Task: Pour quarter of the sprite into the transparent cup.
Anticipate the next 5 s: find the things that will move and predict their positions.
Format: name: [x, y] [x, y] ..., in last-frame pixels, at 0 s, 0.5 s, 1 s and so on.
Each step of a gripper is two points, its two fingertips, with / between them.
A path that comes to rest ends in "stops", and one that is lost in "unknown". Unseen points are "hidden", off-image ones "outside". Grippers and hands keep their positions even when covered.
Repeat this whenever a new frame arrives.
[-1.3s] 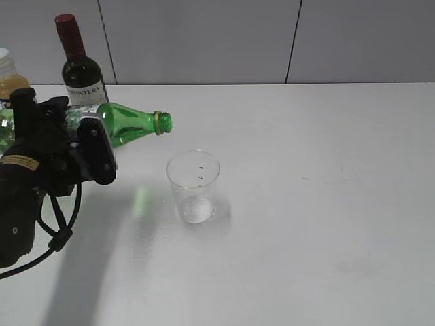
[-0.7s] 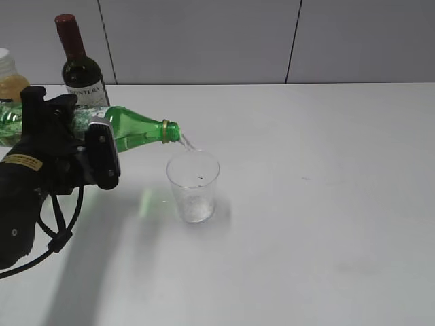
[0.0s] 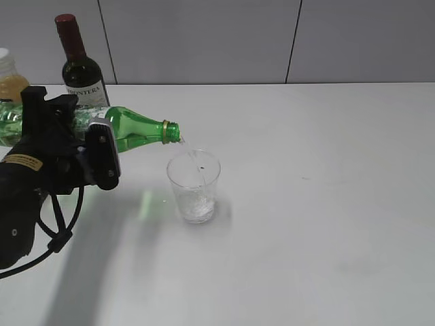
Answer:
green Sprite bottle: [79, 127] [80, 125] [77, 115] [74, 103] [96, 95] [129, 93] [147, 86] [149, 88] [148, 92] [147, 97] [147, 98]
robot's left gripper: [70, 101]/[77, 129] [69, 101]/[79, 129] [63, 104]/[91, 125] [66, 110]/[98, 118] [101, 106]/[129, 114] [136, 95]/[160, 104] [151, 93]/[174, 100] [153, 99]/[175, 106] [149, 101]/[172, 108] [140, 93]/[174, 104] [128, 106]/[162, 118]

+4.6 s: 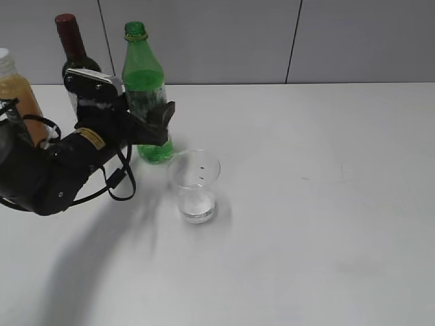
robot's left gripper: [136, 97]/[170, 108] [124, 106]/[157, 118] [96, 106]/[130, 119] [26, 108]/[65, 121] outside outside outside outside outside stops

